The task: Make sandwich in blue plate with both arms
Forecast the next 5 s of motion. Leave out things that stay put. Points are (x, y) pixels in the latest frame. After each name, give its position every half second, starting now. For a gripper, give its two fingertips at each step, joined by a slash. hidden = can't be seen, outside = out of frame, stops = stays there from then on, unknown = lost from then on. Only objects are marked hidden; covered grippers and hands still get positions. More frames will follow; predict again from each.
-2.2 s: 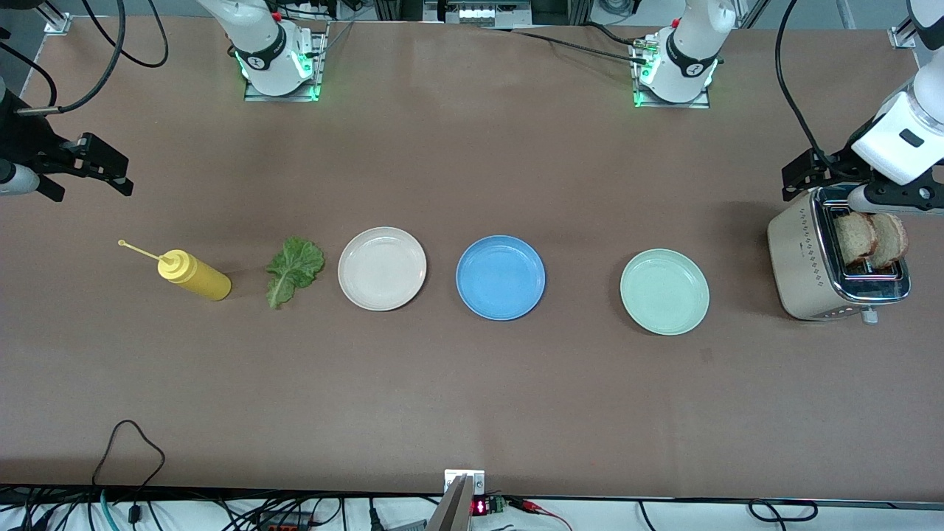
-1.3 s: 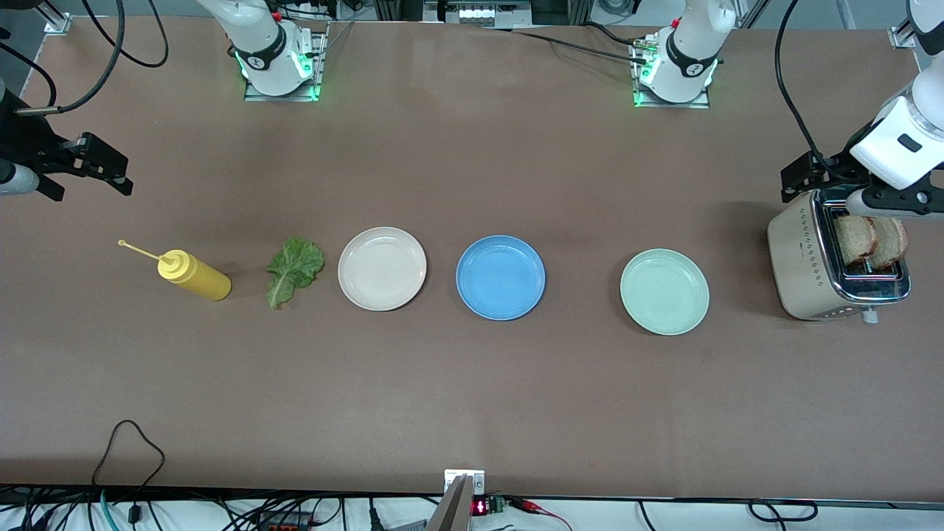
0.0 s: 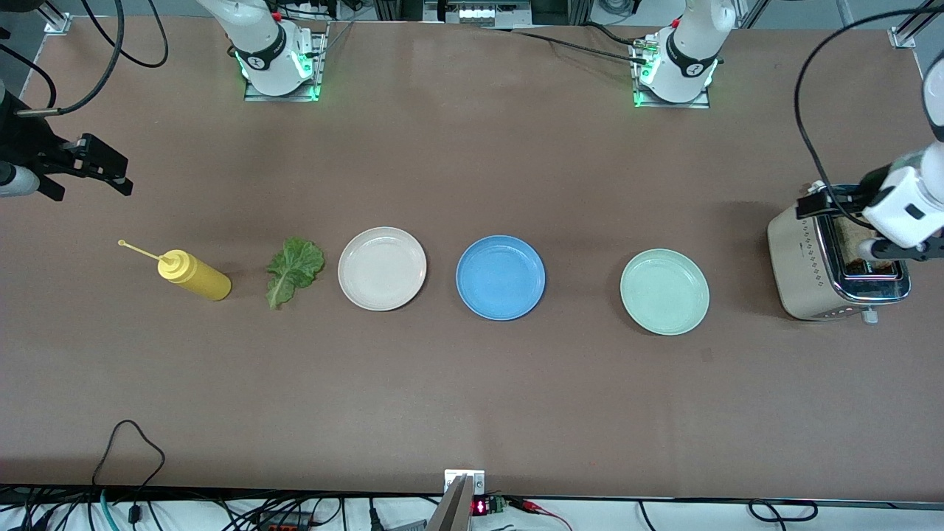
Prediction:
first bread slice: (853, 240) (853, 240) (853, 240) (852, 240) (851, 239) (848, 237) (807, 228) (766, 219) (722, 212) (619, 239) (528, 265)
robot's left gripper: (799, 211)/(852, 208) (840, 225)/(893, 225) (850, 226)/(896, 229) (847, 232)/(881, 233) (858, 230)/(863, 230) (860, 226)/(864, 227) (903, 195)/(907, 196) (853, 196)/(857, 197) (738, 206)/(742, 207) (639, 239)/(641, 240) (539, 266)/(540, 266)
robot's right gripper: (63, 196)/(127, 191) (64, 196)/(127, 191) (64, 196)/(127, 191) (65, 196)/(128, 191) (65, 196)/(128, 191) (65, 196)/(128, 191) (65, 196)/(128, 191) (68, 197)/(131, 192) (134, 242)/(187, 237) (190, 275)/(234, 273) (242, 293)/(281, 293)

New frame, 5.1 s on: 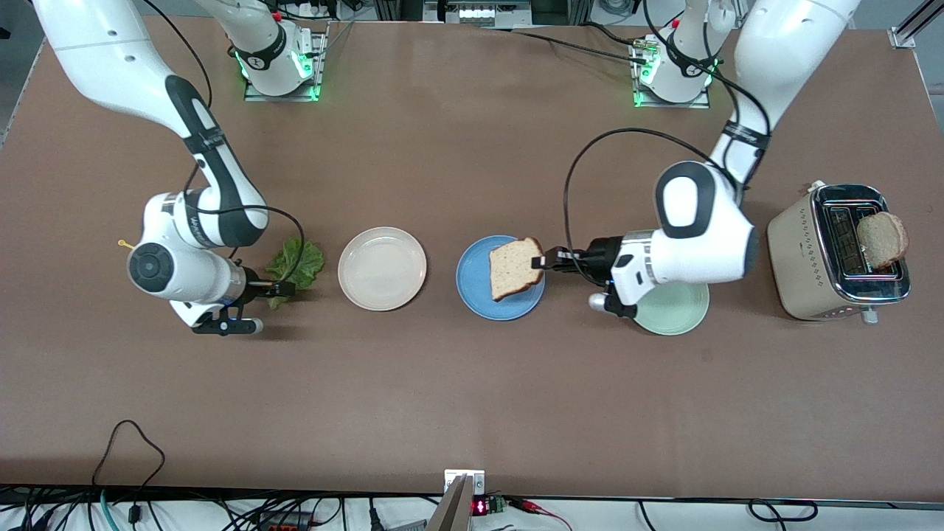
first bread slice: (515, 268) (502, 271) (495, 271) (494, 272) (500, 276) stops
green lettuce leaf: (293, 270) (293, 270) (292, 264) (293, 252) (318, 244) hidden hidden hidden hidden hidden (501, 283)
robot's left gripper: (532, 266)/(534, 266) (518, 268)/(520, 269) (508, 268)/(509, 269) (507, 268)/(509, 269) (515, 268)/(528, 279) (572, 249)/(591, 272) (634, 235)/(663, 259) (689, 232)/(731, 255) (752, 223)/(809, 245) (792, 236)/(854, 247) (786, 239)/(848, 246)
robot's right gripper: (248, 294)/(286, 294) (264, 293)/(290, 294) (276, 291)/(278, 291) (278, 277)/(280, 276) (324, 273)/(326, 271) (370, 276)/(371, 274) (439, 290)/(440, 288) (495, 282)/(496, 280) (500, 282)/(501, 281) (501, 292)/(510, 274) (469, 293)/(494, 256)

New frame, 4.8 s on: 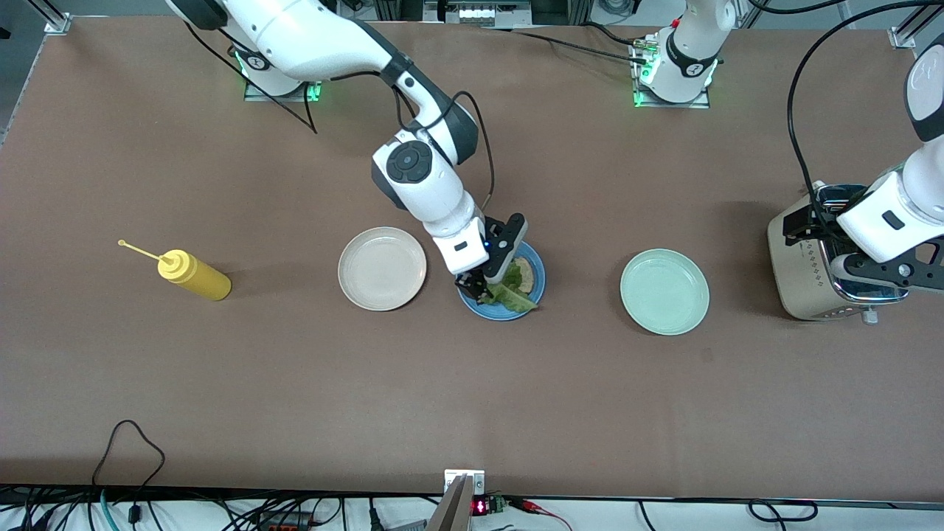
robot's right gripper: (490, 297)/(507, 265) (420, 284)/(458, 250) (250, 299)/(307, 279) (138, 282)/(189, 250) (70, 271)/(101, 226) (83, 272)/(98, 224) (116, 273)/(129, 230) (150, 276)/(162, 236) (175, 287)/(187, 248) (186, 296)/(198, 257) (201, 298)/(211, 262)

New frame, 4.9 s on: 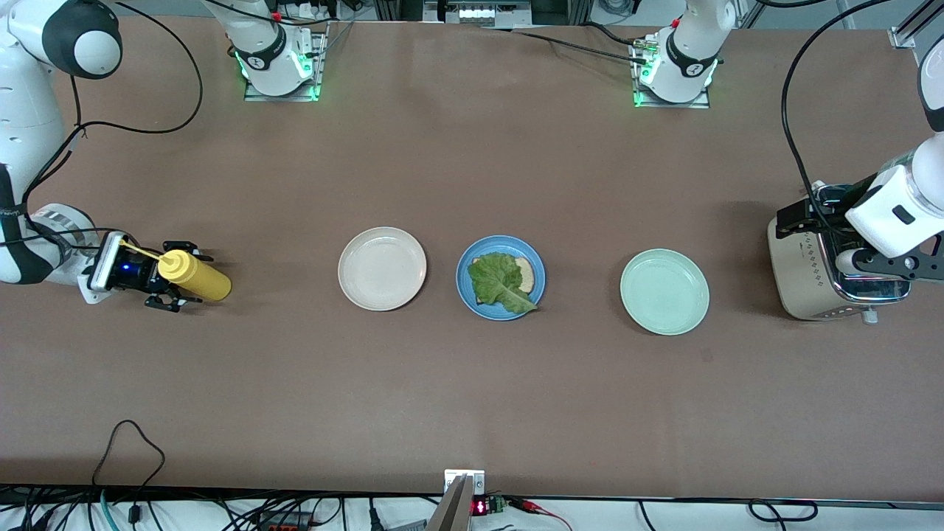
yellow mustard bottle: (193, 274) (195, 283) (235, 304) (283, 321) (343, 322) (380, 306) (409, 289) (418, 285) (411, 289) (351, 286) (274, 280)
robot's left gripper: (779, 231)/(837, 236) (779, 231)/(837, 236) (778, 231)/(835, 236) (777, 231)/(835, 236) (778, 231)/(835, 236) (777, 231)/(835, 235) (777, 230)/(834, 235) (777, 230)/(835, 234) (778, 230)/(835, 234) (785, 231)/(842, 234) (847, 227)/(901, 223)
robot's right gripper: (200, 299)/(210, 260) (210, 296)/(215, 274) (241, 324)/(245, 305) (300, 339)/(303, 319) (351, 341)/(354, 322) (390, 321)/(393, 304) (411, 309)/(412, 293) (417, 305)/(418, 290) (413, 309)/(414, 293) (370, 316)/(373, 298) (272, 308)/(276, 285)

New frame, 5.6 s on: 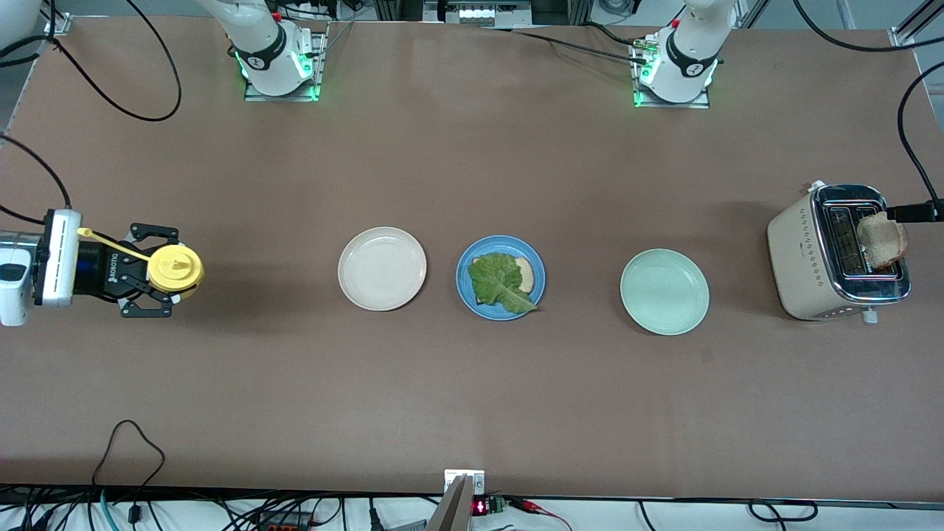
second bread slice: (881, 240) (879, 239) (878, 237) (882, 236) (904, 233) (834, 228) (728, 225) (615, 234) (525, 271) (498, 271) (496, 270)
yellow mustard bottle: (174, 271) (188, 278) (202, 285) (212, 290) stops
robot's left gripper: (886, 208)/(938, 201) (880, 227)/(926, 227) (877, 230)/(901, 231) (880, 222)/(885, 222) (924, 210)/(930, 211) (918, 189)/(925, 191) (765, 200)/(770, 203) (627, 223)/(631, 225) (546, 267)/(549, 267) (508, 264)/(510, 265) (510, 261)/(512, 262)
robot's right gripper: (207, 287)/(209, 264) (211, 295)/(212, 275) (227, 301)/(229, 283) (231, 298)/(234, 281) (216, 308)/(223, 271) (186, 300)/(194, 261) (122, 287)/(129, 245) (34, 281)/(54, 233) (45, 269)/(89, 228) (69, 246)/(129, 229) (82, 217)/(142, 210)

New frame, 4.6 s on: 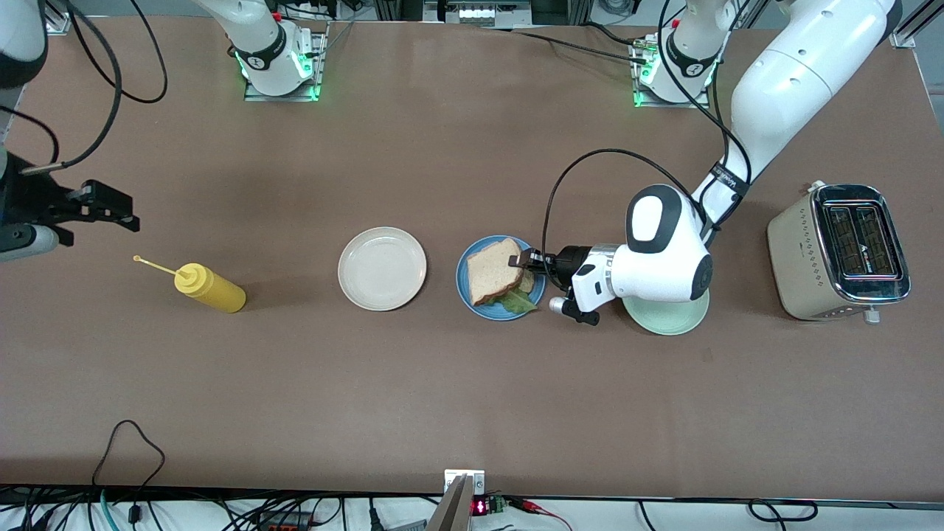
robot's left gripper: (509, 263)/(511, 264) (509, 261)/(512, 262) (515, 265)/(523, 270) (541, 260)/(563, 278) (597, 241)/(629, 264) (662, 218)/(704, 243) (733, 207)/(788, 225) (777, 216)/(834, 218) (767, 189)/(828, 192) (763, 185)/(823, 188) (760, 182)/(820, 186)
robot's right gripper: (73, 241)/(133, 227) (85, 213)/(144, 206) (85, 206)/(144, 201) (81, 197)/(145, 195) (75, 197)/(135, 194) (71, 196)/(132, 192) (72, 196)/(133, 192) (72, 196)/(133, 192) (66, 196)/(128, 192) stops

